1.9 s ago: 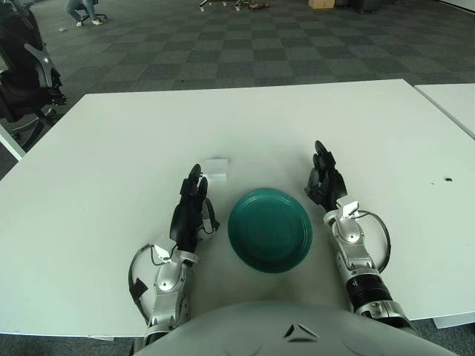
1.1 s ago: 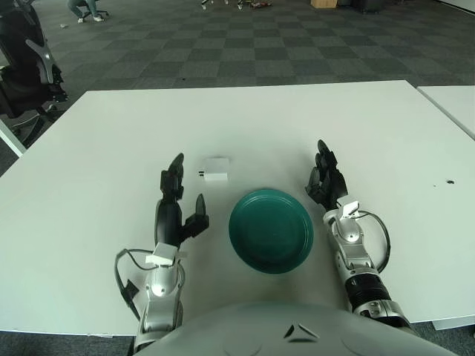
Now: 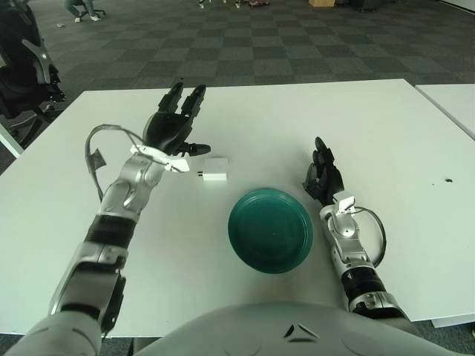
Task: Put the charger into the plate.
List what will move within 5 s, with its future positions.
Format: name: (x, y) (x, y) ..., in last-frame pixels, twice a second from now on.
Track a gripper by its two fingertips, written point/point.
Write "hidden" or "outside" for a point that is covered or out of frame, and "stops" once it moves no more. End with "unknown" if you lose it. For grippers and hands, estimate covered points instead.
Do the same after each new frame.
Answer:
left gripper: (209, 149)/(203, 86) (213, 163)/(225, 111) (214, 168)/(225, 127) (216, 170)/(227, 134) (218, 176)/(231, 144) (219, 183)/(235, 155) (220, 186)/(236, 158) (224, 186)/(238, 157) (229, 183)/(237, 155) (221, 180)/(231, 158) (214, 178)/(225, 161)

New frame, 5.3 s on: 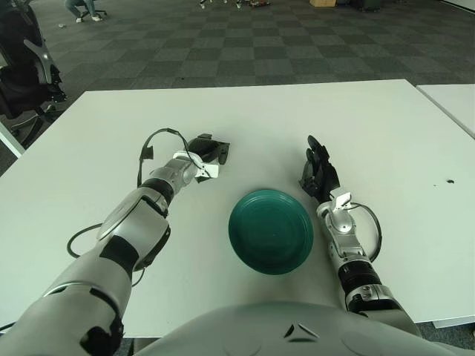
white charger: (208, 165) (204, 162) (202, 135) (203, 125) (225, 155) (246, 184) (253, 200) (256, 208) (261, 216) (270, 235) (262, 242)
green plate: (270, 231) (270, 231) (270, 231) (270, 231) (270, 231) (270, 231) (270, 231) (270, 231) (270, 231) (262, 232) (258, 234)
left gripper: (210, 177)/(222, 163) (211, 175)/(219, 163) (215, 148)/(221, 135) (217, 142)/(227, 129) (230, 176)/(245, 168) (244, 211)/(264, 207) (245, 228)/(268, 227) (248, 235)/(273, 235) (256, 241)/(281, 239) (266, 245)/(306, 225) (268, 249)/(323, 212)
right gripper: (307, 162)/(310, 136) (307, 162)/(310, 136) (309, 161)/(310, 135) (310, 162)/(311, 136) (310, 162)/(311, 136) (310, 162)/(311, 136) (310, 163)/(312, 137) (310, 164)/(311, 138) (310, 166)/(311, 139) (305, 168)/(303, 143) (323, 175)/(304, 153)

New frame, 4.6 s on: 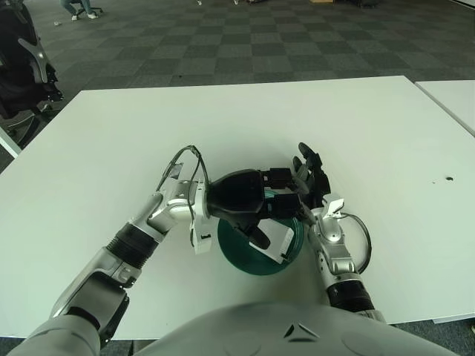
white charger: (272, 239) (260, 243) stops
left gripper: (267, 246)/(311, 222) (269, 250)/(327, 210) (250, 218)/(276, 154) (232, 185)/(226, 97) (160, 174)/(145, 151) (168, 178)/(146, 149) (185, 191)/(160, 154) (193, 202)/(174, 164) (191, 194)/(171, 155) (185, 183)/(169, 145) (181, 175)/(168, 137)
right gripper: (304, 168)/(301, 144) (327, 177)/(304, 156) (315, 173)/(304, 148) (304, 169)/(304, 139) (300, 165)/(300, 138) (300, 162)/(299, 136) (300, 159)/(298, 134) (299, 159)/(298, 134) (295, 159)/(297, 133) (290, 162)/(295, 134) (287, 164)/(294, 135)

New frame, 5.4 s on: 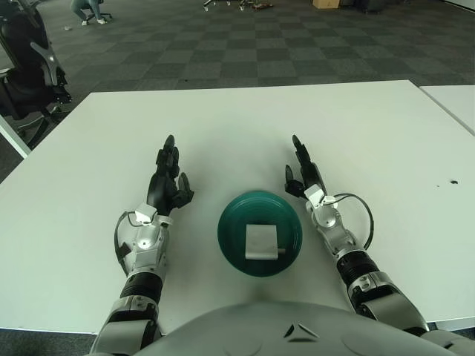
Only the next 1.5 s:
left gripper: (183, 174)/(171, 136) (207, 181)/(187, 136) (227, 194)/(200, 139) (228, 194)/(200, 139)
right gripper: (287, 165)/(295, 136) (280, 169)/(296, 136) (276, 171)/(303, 133) (274, 174)/(301, 133)

